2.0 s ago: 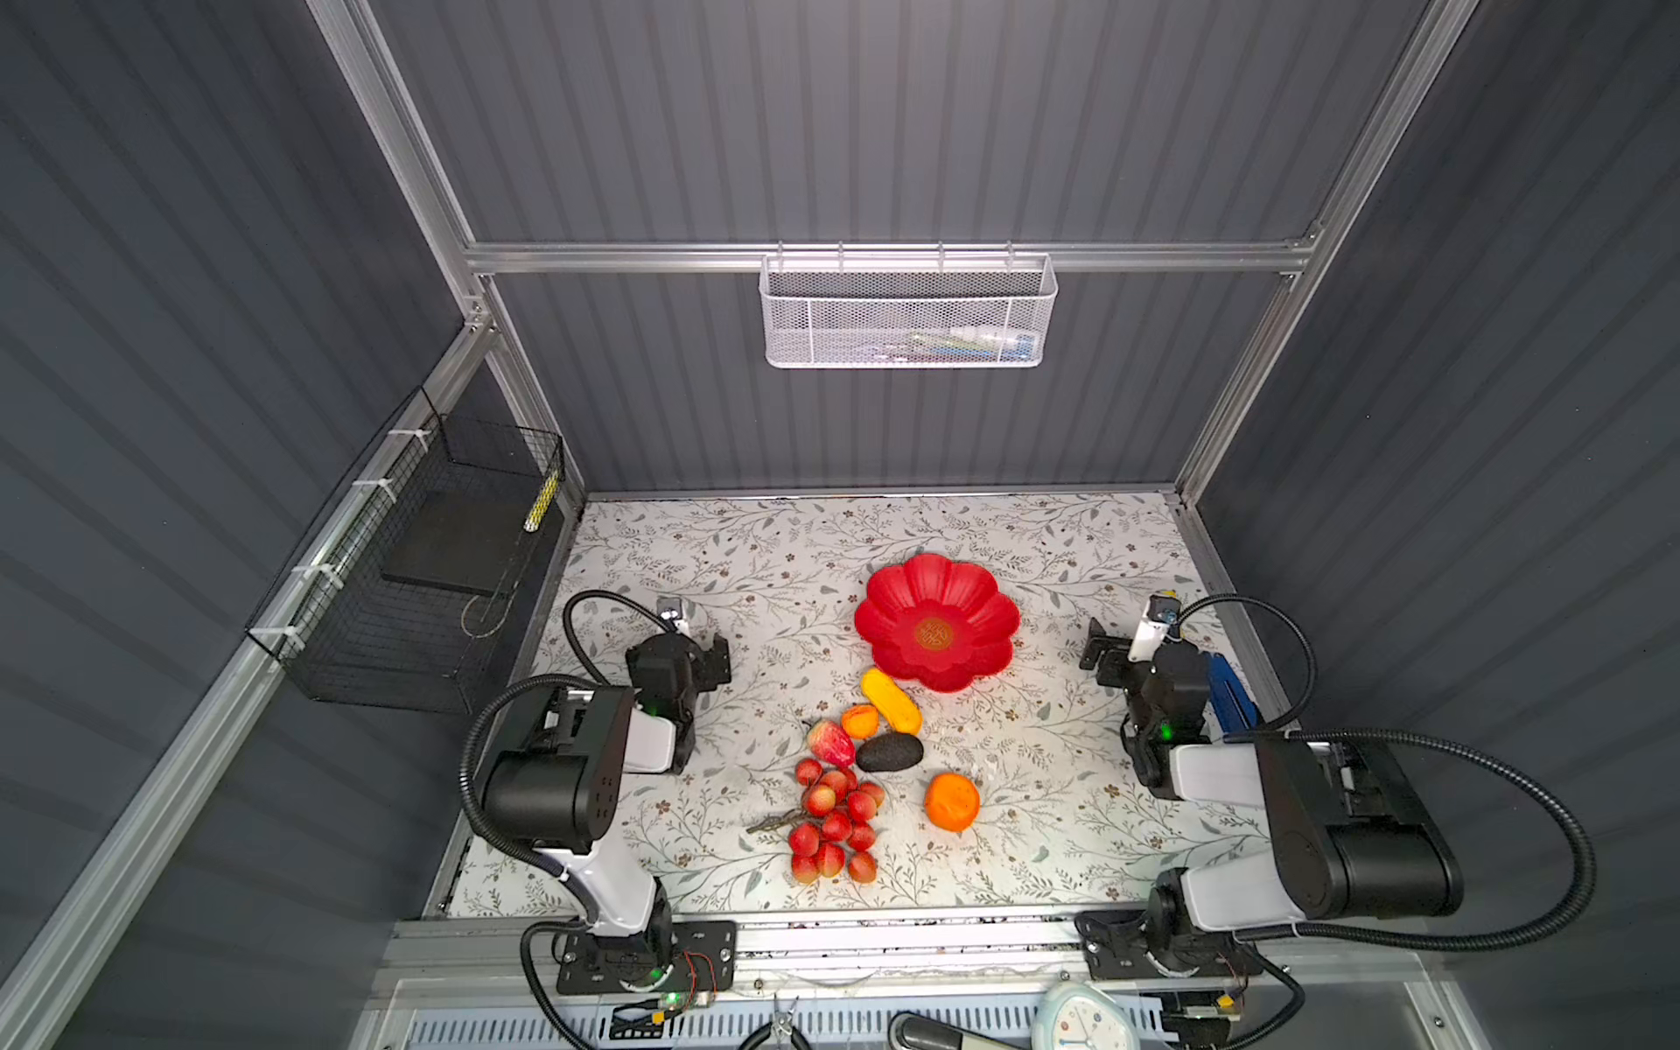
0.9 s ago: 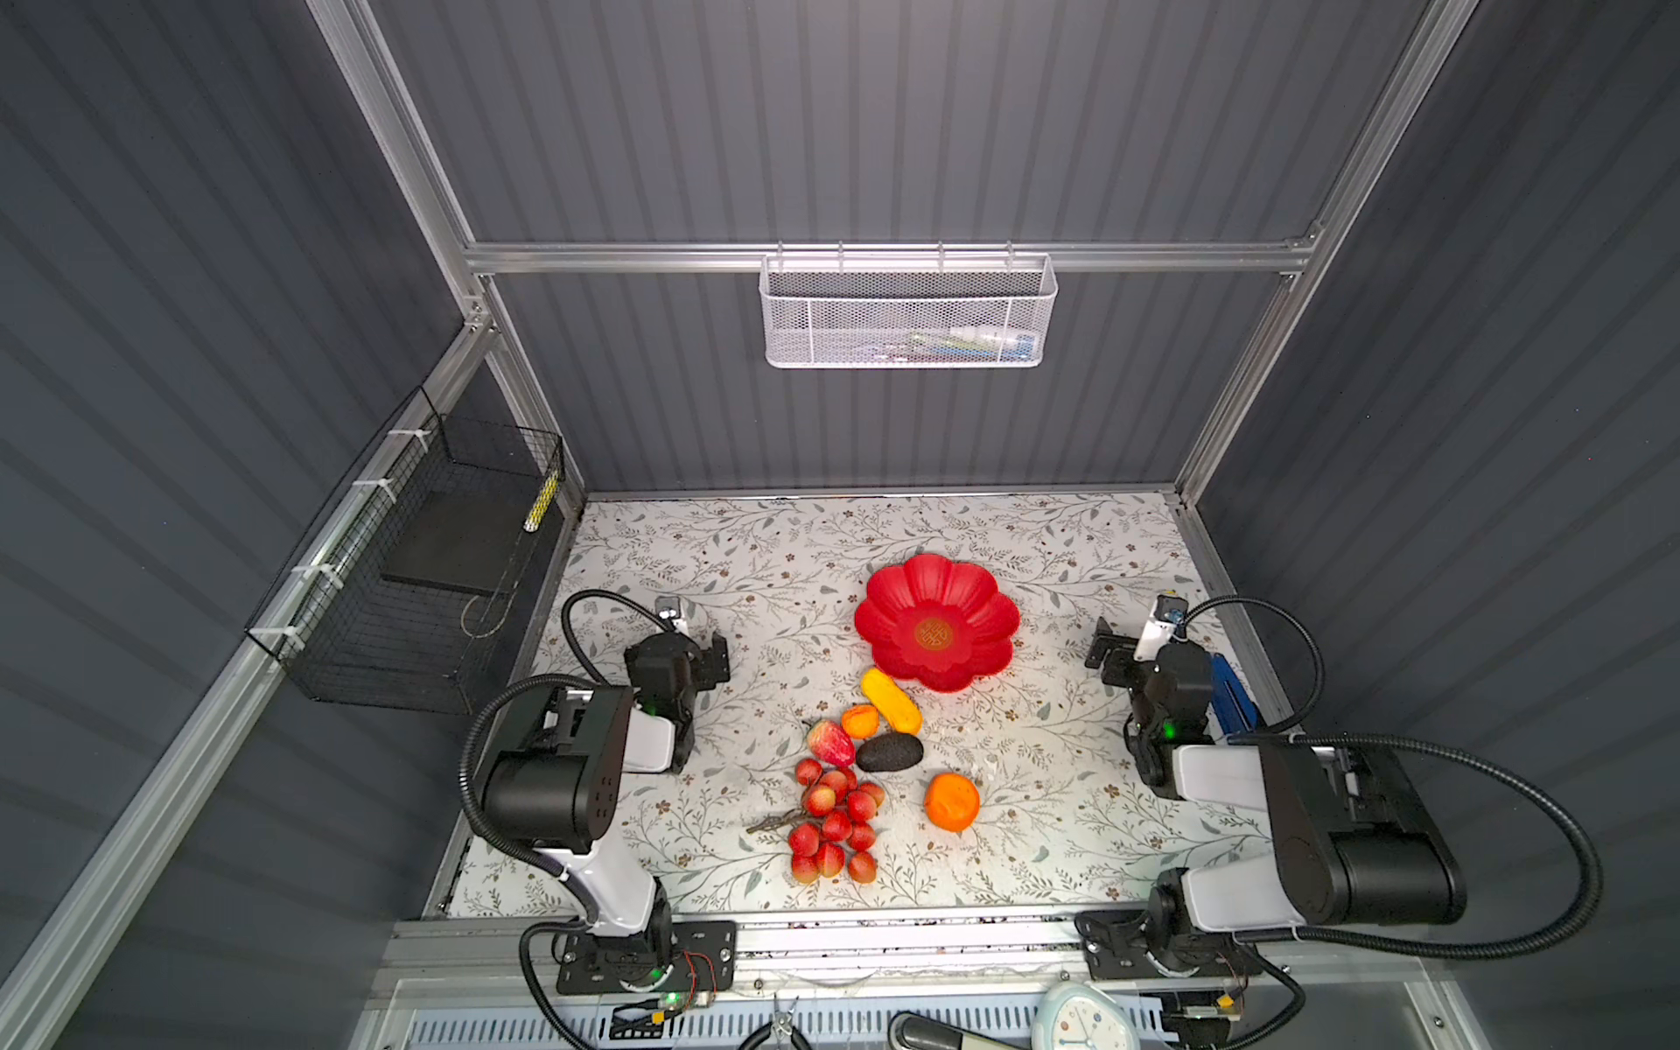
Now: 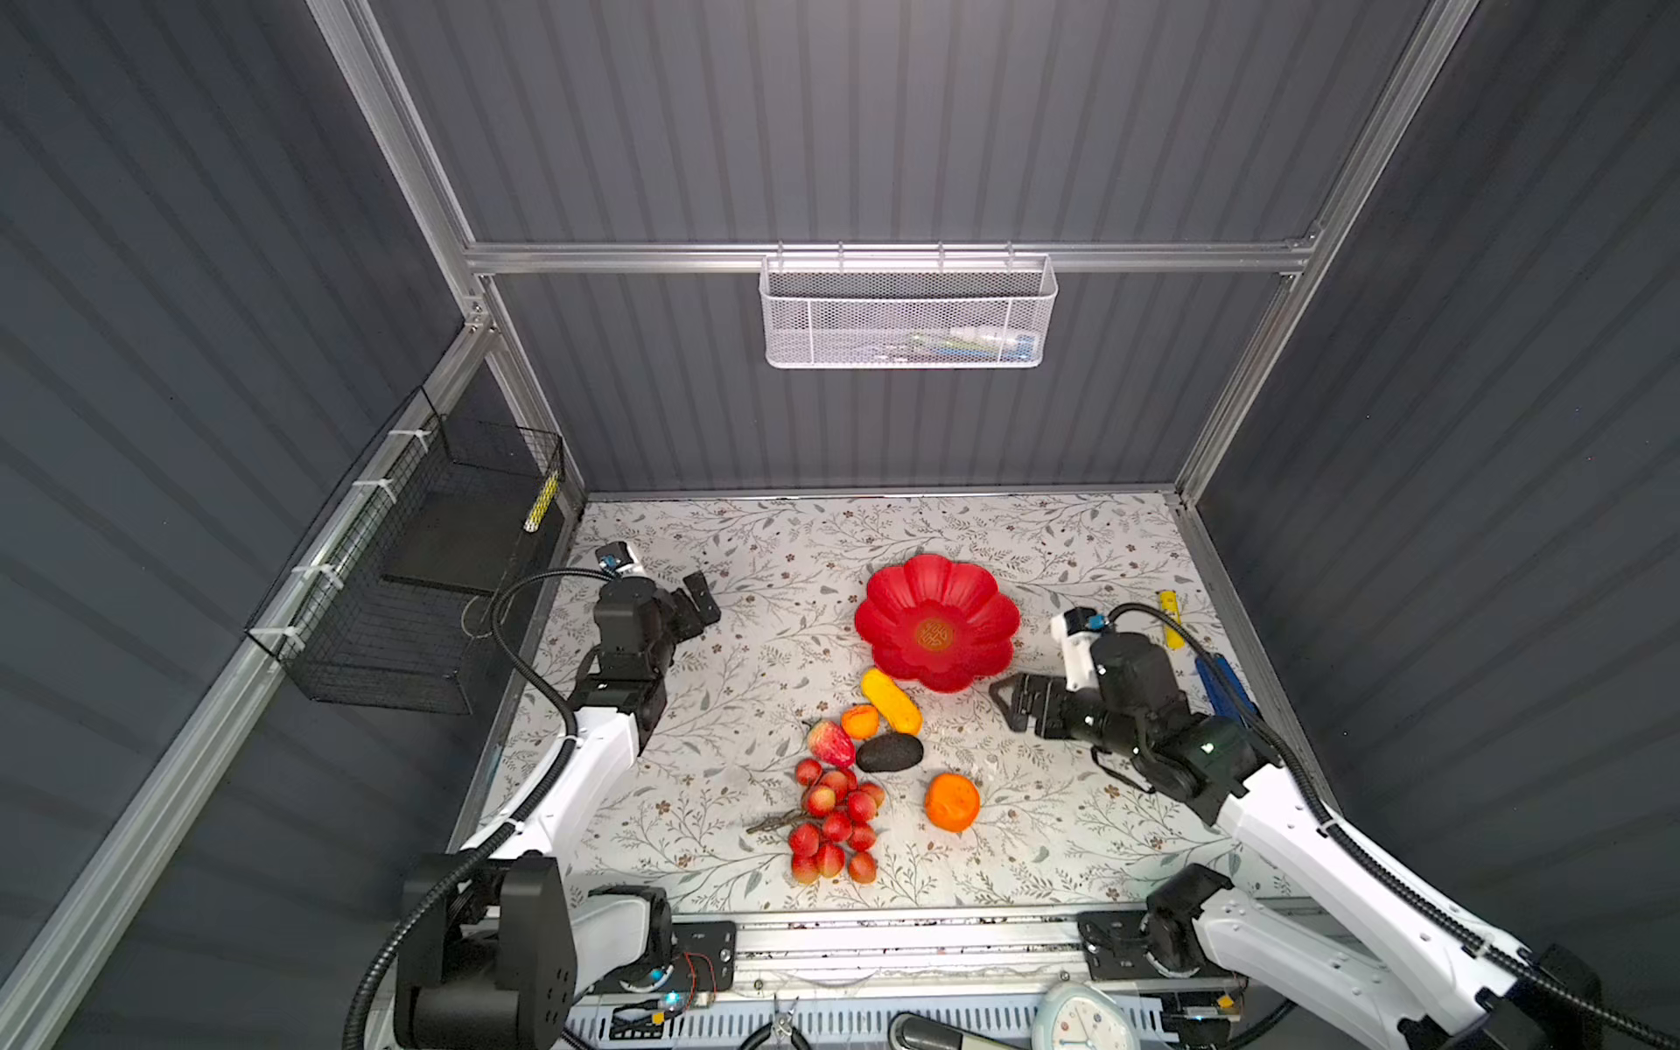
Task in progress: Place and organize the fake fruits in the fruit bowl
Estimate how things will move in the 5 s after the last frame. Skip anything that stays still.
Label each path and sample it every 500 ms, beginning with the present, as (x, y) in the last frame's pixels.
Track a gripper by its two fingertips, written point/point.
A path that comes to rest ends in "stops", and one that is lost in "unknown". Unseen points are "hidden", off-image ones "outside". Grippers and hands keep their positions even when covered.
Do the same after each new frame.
large orange: (953, 801) (953, 801) (962, 716) (970, 632) (967, 604) (955, 612) stops
red apple: (830, 743) (830, 743) (830, 743) (830, 743) (830, 743) (830, 743) (830, 743) (832, 742) (840, 710) (890, 622) (902, 634)
left gripper: (698, 575)/(656, 575) (701, 577)/(659, 575) (710, 586)/(670, 583) (718, 595)/(681, 590) (749, 625)/(718, 612) (794, 669)/(773, 644) (830, 711)/(822, 679) (828, 740)/(842, 716) (834, 712)/(849, 686) (895, 625)/(906, 598) (912, 629)/(922, 600)
right gripper: (1011, 730)/(992, 688) (937, 829)/(935, 780) (948, 742)/(947, 695) (959, 654)/(959, 611) (955, 615)/(953, 572) (941, 607)/(937, 564) (940, 597)/(935, 554) (988, 583)/(981, 545) (1008, 599)/(1002, 559) (1032, 627)/(1024, 585) (1041, 643)/(1033, 598)

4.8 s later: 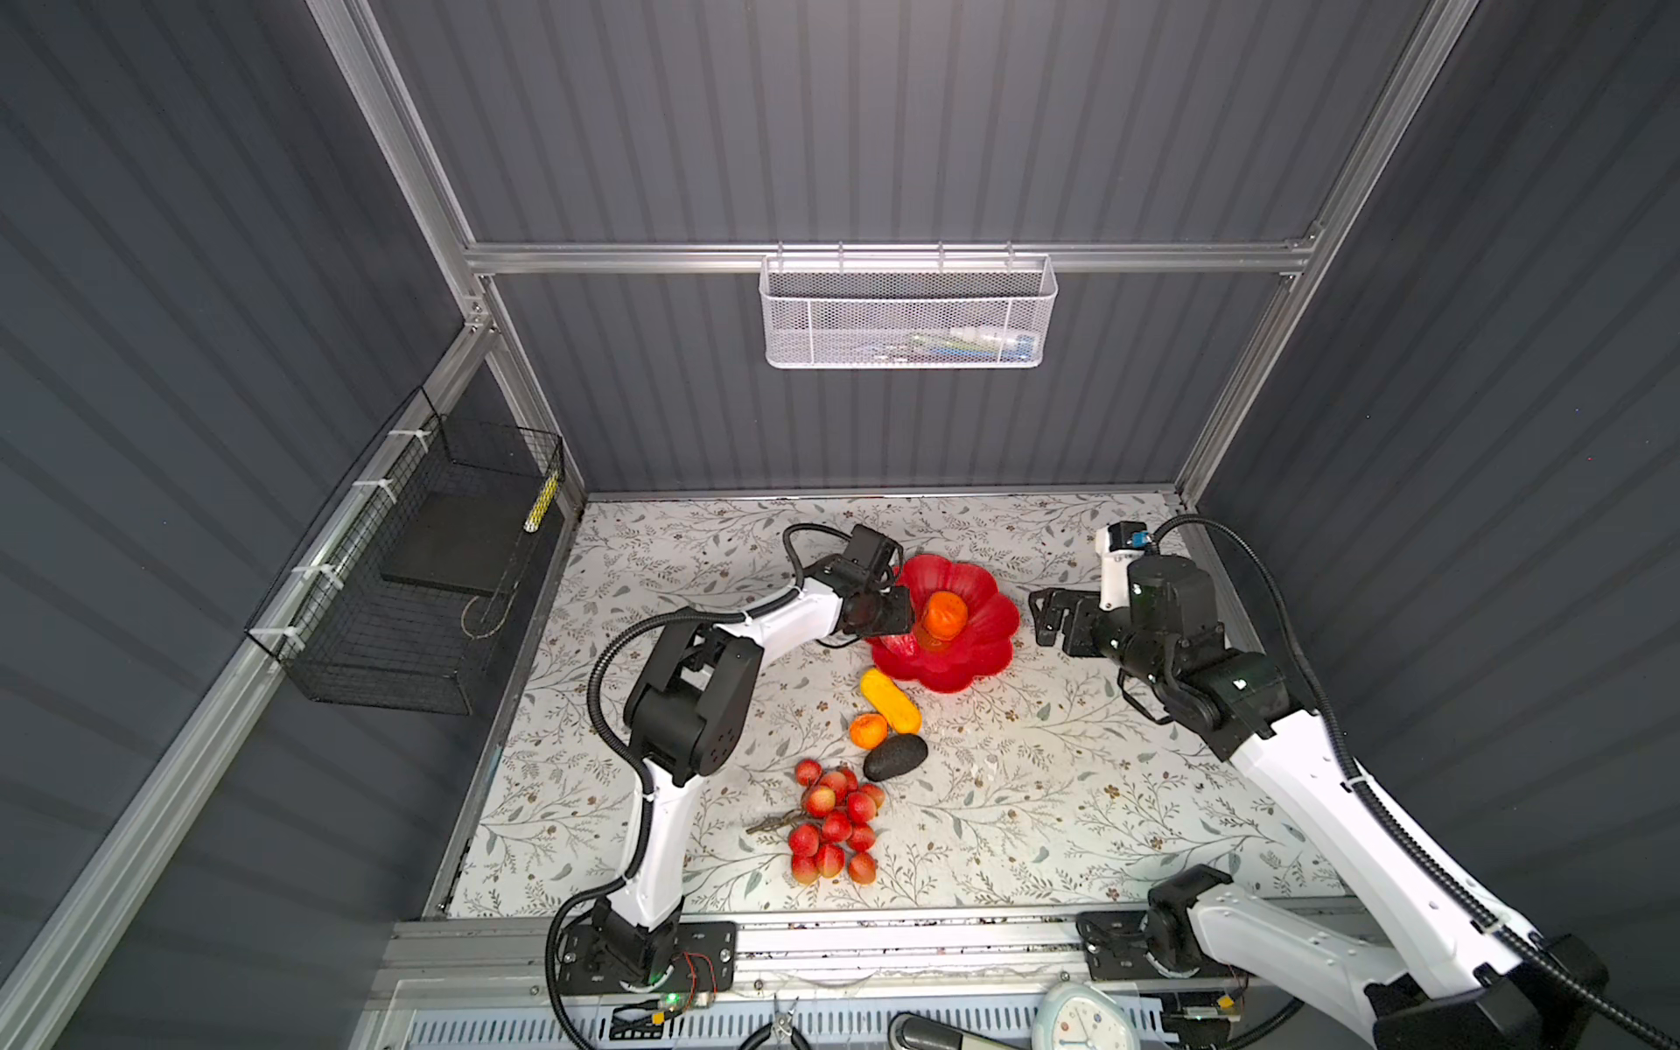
dark avocado: (895, 756) (895, 756) (895, 756) (889, 756) (882, 756) (879, 753) (879, 753) (879, 753) (888, 751) (953, 669) (966, 650)
left gripper: (903, 633)/(913, 609) (927, 625)/(935, 585) (858, 541)/(816, 541) (807, 570)/(761, 568) (756, 598)/(706, 596) (756, 602)/(707, 598) (756, 607)/(706, 603) (745, 613)/(693, 610) (739, 618)/(686, 616) (761, 630)/(719, 627) (806, 676)/(788, 658)
right gripper: (1040, 640)/(1032, 596) (1042, 646)/(1034, 601) (935, 759)/(932, 711) (904, 764)/(906, 722) (874, 769)/(879, 732) (902, 754)/(905, 717) (885, 758)/(888, 719) (875, 765)/(875, 725) (885, 766)/(876, 733) (950, 689)/(944, 653) (962, 668)/(959, 633)

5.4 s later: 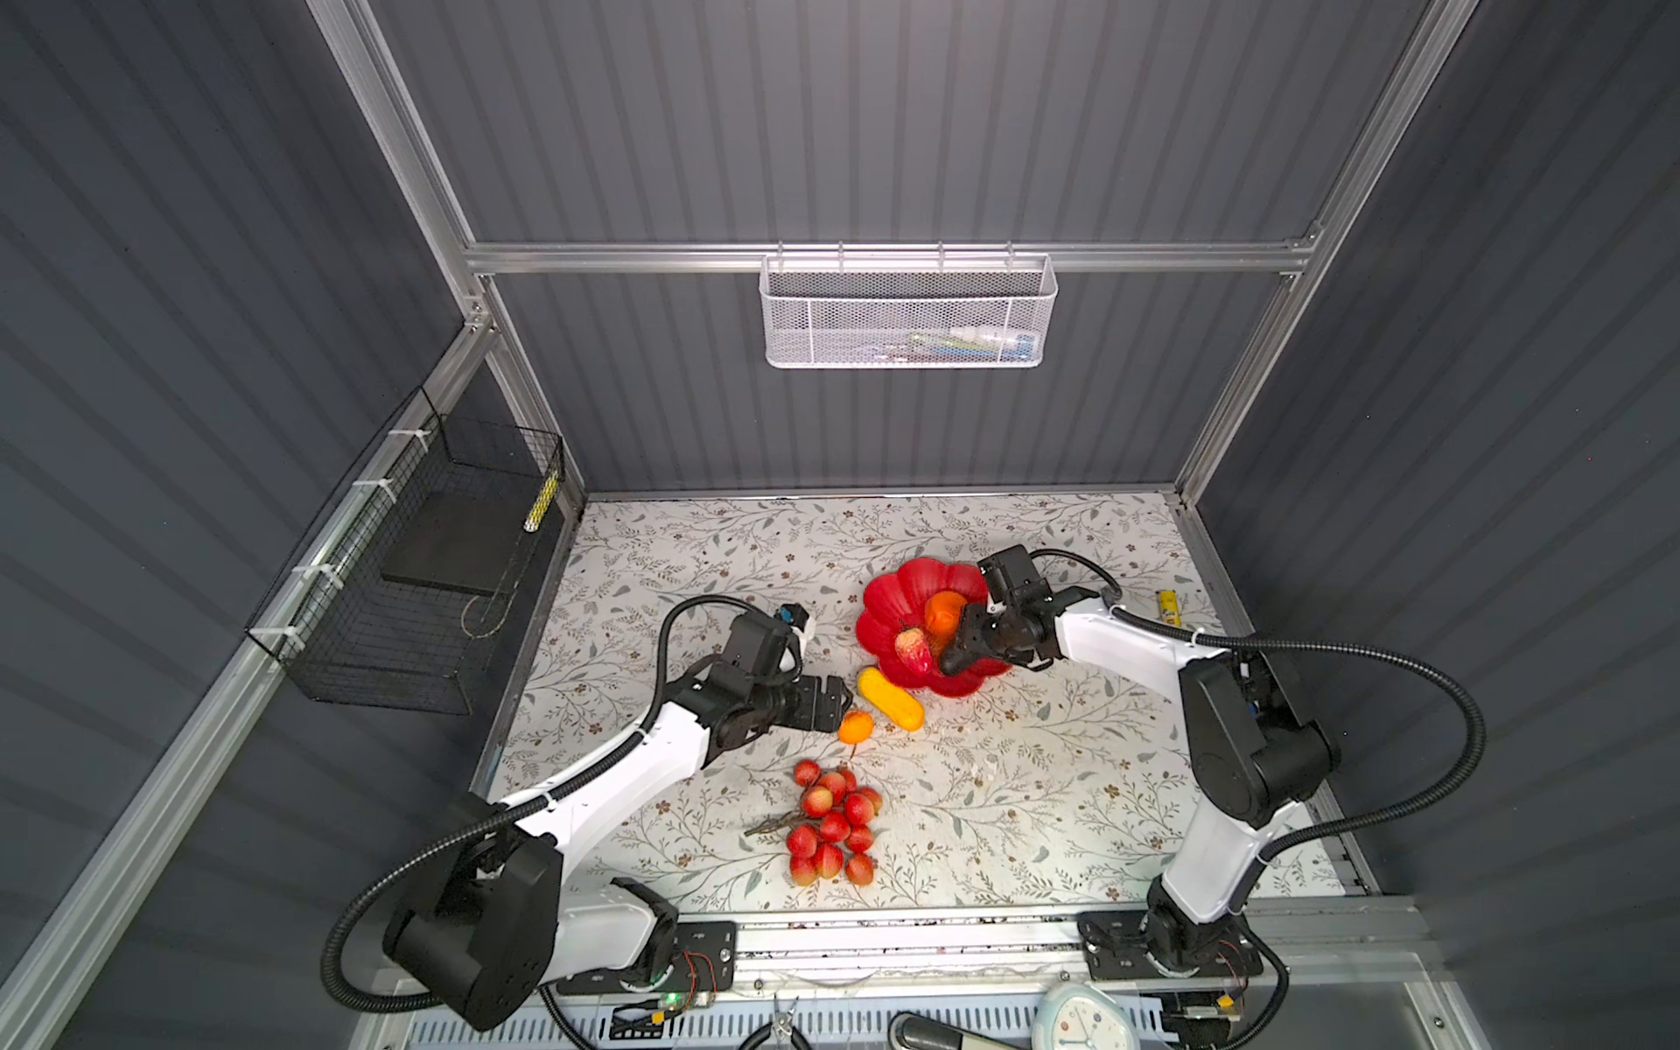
small orange fruit: (856, 724) (855, 723) (853, 722) hidden hidden hidden (898, 612) stops
left gripper: (845, 719)/(848, 685) (850, 734)/(862, 701) (855, 734)/(865, 708) (852, 701)/(862, 675) (898, 621)/(906, 594) (909, 608)/(918, 578) (866, 570)/(858, 533) (764, 575)/(714, 575) (748, 583)/(696, 583) (738, 590)/(686, 590) (735, 595)/(682, 595)
right gripper: (958, 667)/(958, 633) (985, 647)/(980, 612) (1019, 625)/(1008, 585) (1023, 629)/(1016, 587) (1033, 641)/(1027, 599) (1031, 668)/(1026, 626) (970, 700)/(965, 655) (900, 732)/(895, 688) (883, 722)/(884, 680) (872, 721)/(881, 684) (862, 726)/(878, 693)

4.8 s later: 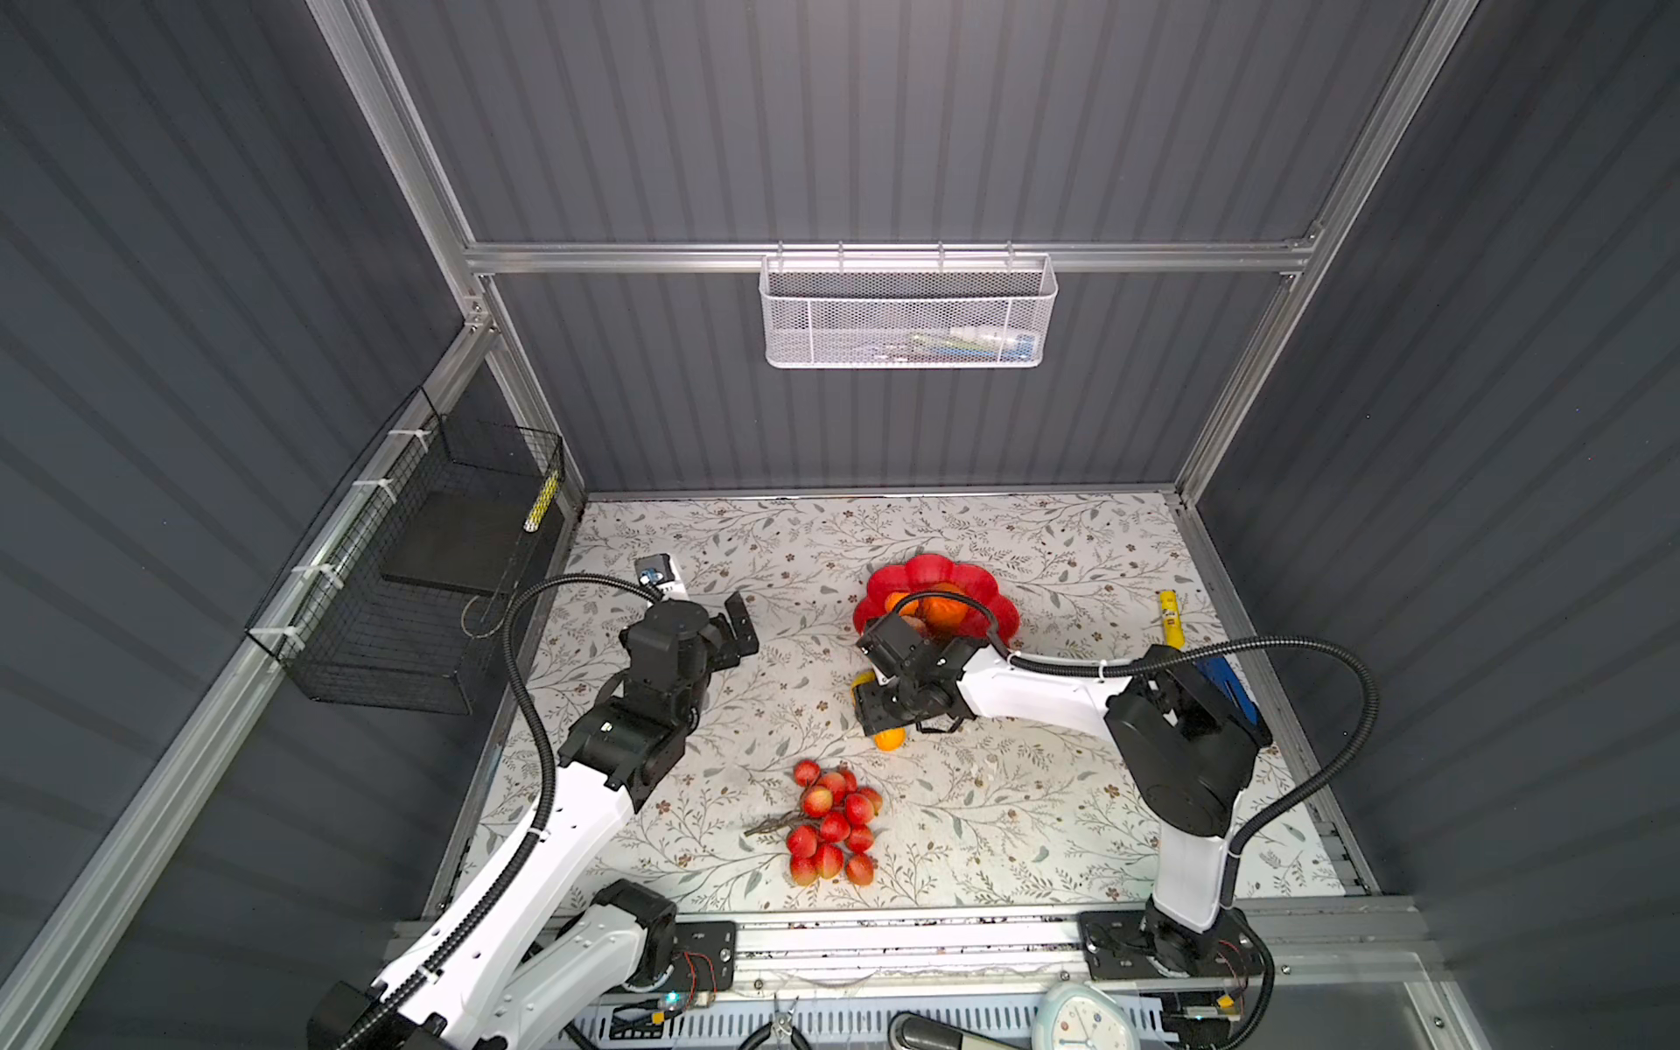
long yellow fruit: (879, 711) (884, 695) (945, 617) (991, 616) (974, 606) stops
bunch of red fruits on a stem: (830, 822) (830, 822) (830, 822) (830, 822) (830, 822) (830, 822) (830, 822) (838, 799) (868, 684) (916, 632) (933, 629)
left gripper: (735, 593)/(682, 593) (736, 603)/(685, 603) (743, 653)/(704, 646) (767, 752)/(743, 711) (774, 781)/(745, 751) (758, 828)/(771, 800) (778, 821)/(785, 805) (791, 780)/(796, 771) (834, 661)/(837, 651) (895, 600)/(896, 590) (919, 586)/(940, 563)
right gripper: (864, 724)/(879, 690) (875, 709)/(889, 678) (941, 636)/(946, 605) (984, 628)/(987, 594) (983, 601)/(983, 562) (997, 584)/(994, 544) (1006, 592)/(1003, 550) (1015, 600)/(1010, 560) (1035, 621)/(1032, 579) (1067, 635)/(1064, 591) (1074, 640)/(1073, 595)

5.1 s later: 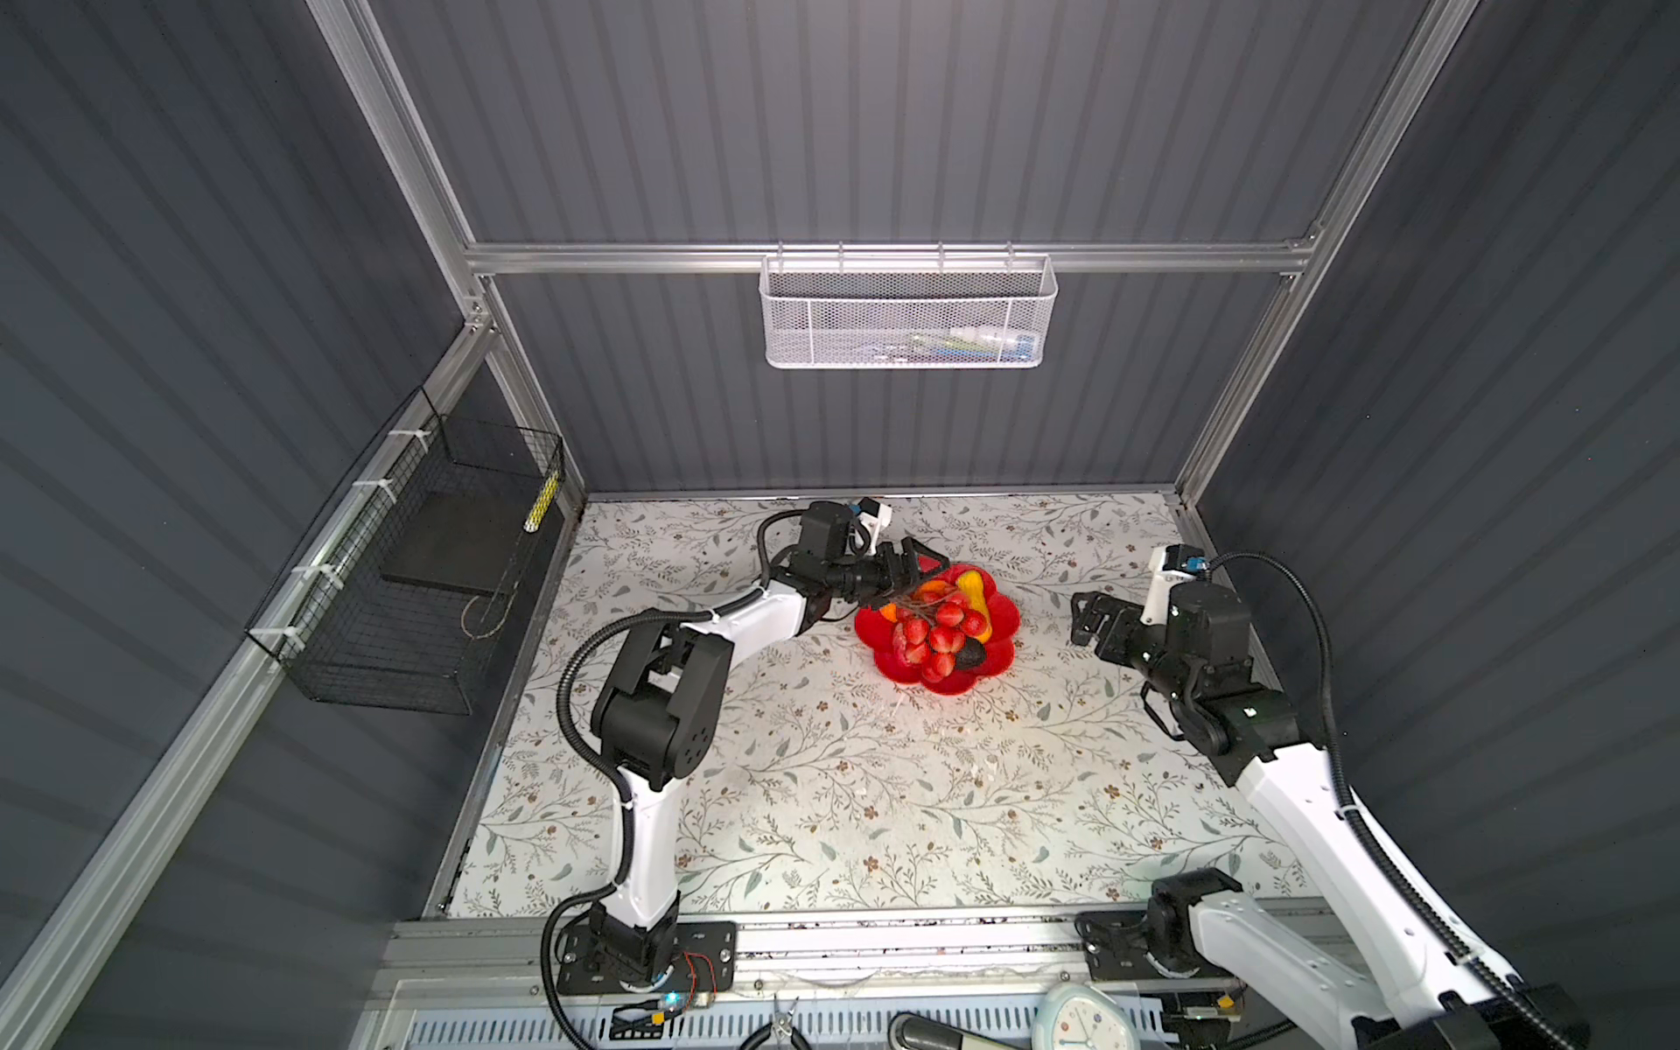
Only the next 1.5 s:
left gripper: (921, 585)/(948, 559) (869, 546)/(872, 507) (709, 630)/(625, 643) (713, 637)/(649, 636)
right gripper: (1074, 640)/(1074, 596) (1097, 638)/(1108, 598) (1100, 664)/(1113, 627) (1092, 660)/(1105, 622)

